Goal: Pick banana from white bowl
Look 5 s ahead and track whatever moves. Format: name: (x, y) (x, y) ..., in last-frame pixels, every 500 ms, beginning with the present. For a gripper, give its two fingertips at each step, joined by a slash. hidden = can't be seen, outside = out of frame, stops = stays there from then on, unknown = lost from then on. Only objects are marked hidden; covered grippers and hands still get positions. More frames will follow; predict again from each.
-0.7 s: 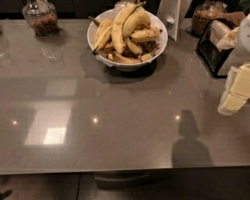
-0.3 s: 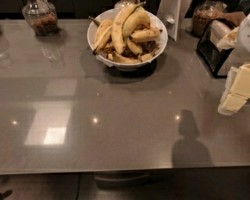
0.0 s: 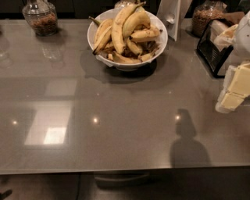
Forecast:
white gripper with cream fingers: (214, 42)/(220, 109) (187, 20)/(193, 91) (173, 6)/(176, 77) (166, 0)/(166, 66) (157, 0)/(160, 59) (147, 1)/(152, 43) (137, 2)/(144, 28) (144, 6)/(151, 31) (152, 10)/(159, 35) (156, 10)/(164, 34) (154, 13)/(161, 38)

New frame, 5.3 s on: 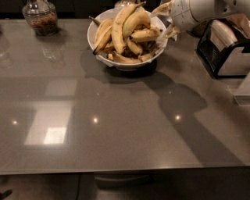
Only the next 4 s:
short spotted yellow banana: (146, 34) (146, 34) (146, 34) (146, 34) (146, 35) (147, 34) (151, 31) (156, 29) (161, 25)
curved greenish-yellow banana: (135, 22) (135, 22) (135, 22) (135, 22) (135, 22) (135, 23) (135, 29) (138, 38) (149, 51)
white gripper with cream fingers: (150, 15)/(157, 41) (148, 18)/(155, 43) (146, 21)/(154, 45) (146, 24)/(152, 45) (148, 27)/(152, 44) (150, 26)/(154, 43) (154, 23)/(158, 40) (159, 20)/(163, 38) (164, 16)/(170, 36)

